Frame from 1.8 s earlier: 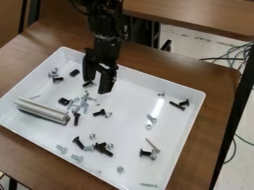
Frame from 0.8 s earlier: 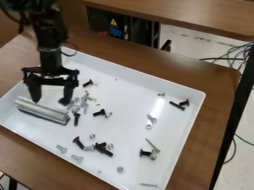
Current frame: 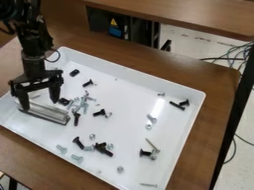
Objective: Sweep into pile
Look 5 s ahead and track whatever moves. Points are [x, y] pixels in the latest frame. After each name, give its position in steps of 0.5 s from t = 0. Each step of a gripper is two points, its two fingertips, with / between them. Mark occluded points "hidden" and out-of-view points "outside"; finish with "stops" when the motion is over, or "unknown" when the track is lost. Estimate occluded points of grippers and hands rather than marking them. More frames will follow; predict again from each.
aluminum sweeper bar: [42, 111] [45, 110] [48, 110] [63, 115] [85, 124] [121, 125] [156, 127] [169, 112] [167, 113] [108, 92] [65, 81]
black oval T-nut: [64, 102] [64, 102] [64, 102] [64, 102] [64, 102] [64, 102] [64, 102] [64, 102] [64, 102] [62, 101] [50, 99]
black bolt: hidden hidden [58, 79] [58, 79] [58, 79] [58, 79] [58, 79] [58, 79] [58, 79] [58, 79] [52, 88]
long brass screw: [153, 146] [153, 146] [153, 146] [153, 146] [153, 146] [155, 142] [158, 139] hidden [164, 122] stops
silver hex bolt: [70, 104] [70, 104] [70, 104] hidden hidden hidden [70, 104] [70, 104] [70, 104] [67, 104] [49, 106]
silver hex bolt: [85, 108] [85, 108] [85, 108] hidden hidden hidden [85, 108] [85, 108] [85, 108] [77, 105] [57, 103]
short silver bolt: [76, 109] [76, 109] [76, 109] hidden hidden hidden [76, 109] [76, 109] [76, 109] [74, 109] [70, 110]
thin silver screw: [35, 97] hidden hidden hidden [42, 95] [50, 96] [57, 98] [57, 98] [57, 98] [56, 98] [40, 93]
black robot gripper: [26, 110]/[55, 103] [33, 113]/[56, 106] [40, 116]/[57, 108] [56, 120]/[71, 117] [78, 125]/[94, 129] [114, 124]/[124, 133] [151, 123]/[155, 136] [161, 109]/[168, 121] [158, 109]/[168, 120] [99, 92]/[111, 99] [58, 81]/[71, 86]

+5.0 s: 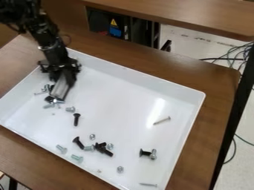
aluminum sweeper bar: [65, 81] [54, 87] [83, 103] [124, 126] [157, 149] [164, 140] [109, 116] [63, 108] [47, 108] [49, 107] [99, 119]
black oval T-nut: [50, 99] [35, 104] [32, 105] [32, 106] [32, 106] [32, 106] [32, 106] [30, 106] [19, 108] [12, 111] [13, 112]
black bolt: [52, 88] [37, 94] [33, 97] [32, 98] [32, 98] [32, 98] [32, 98] [32, 98] hidden [23, 104] [23, 104]
black countersunk bolt: [77, 119] [74, 119] [69, 121] [64, 124] [60, 131] [60, 139] stops
black countersunk bolt: [79, 143] [79, 143] [79, 143] [79, 143] [79, 143] [79, 143] [76, 144] [69, 148] stops
silver round-head bolt: [153, 155] [153, 155] [153, 155] [153, 155] hidden [169, 153] [171, 129] [177, 132] [169, 139] [164, 147] [166, 150]
short black bolt: [100, 146] [100, 146] [100, 146] [100, 146] [100, 146] [100, 146] [93, 145] [88, 140] stops
silver round-head bolt: [90, 148] [90, 148] [90, 148] [90, 148] [90, 148] [90, 148] [85, 151] [83, 156] [83, 156] stops
silver hex bolt: [49, 106] [39, 115] [32, 123] [26, 130] [26, 130] [26, 130] [26, 130] [26, 130] [24, 130] stops
silver hex bolt: [57, 103] [45, 111] [38, 120] [34, 128] [34, 128] [34, 128] [34, 128] [34, 128] hidden [14, 123] [14, 123]
short silver bolt: [70, 110] [70, 110] [70, 110] [70, 110] [70, 110] [70, 110] [70, 110] hidden hidden [17, 117] [17, 117]
thin silver screw: [40, 93] [29, 97] [27, 98] [27, 99] [27, 99] [27, 99] [27, 99] [27, 99] hidden [27, 98] [27, 98]
black robot gripper: [58, 81]/[71, 86] [46, 88]/[59, 94] [75, 104]/[87, 111] [114, 126]/[126, 136] [146, 148]/[160, 160] [153, 139]/[167, 151] [100, 118]/[114, 126] [52, 110]/[67, 117] [37, 109]/[51, 117] [40, 107]/[53, 117] [89, 120]/[102, 130]

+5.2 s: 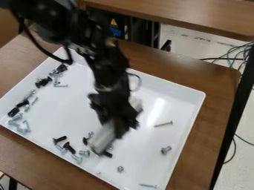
aluminum sweeper bar: [116, 126] [168, 154] [169, 147] [171, 140] [169, 139] [166, 138] [152, 116] [117, 97] [68, 91] [53, 96] [61, 100]
silver round-head bolt: [166, 150] hidden hidden hidden hidden hidden [177, 121] [177, 117] [177, 111] [179, 113] [180, 118]
black socket-head bolt: [106, 153] [104, 159] [104, 164] [104, 168] stops
black robot gripper: [105, 127]/[119, 138] [155, 153]/[170, 167] [156, 147]/[171, 160] [157, 141]/[172, 154] [156, 139]/[171, 151] [155, 139]/[169, 149] [143, 117]/[156, 125] [109, 99]/[122, 105] [59, 93]/[74, 99] [43, 97]/[59, 104] [51, 102]/[68, 109]

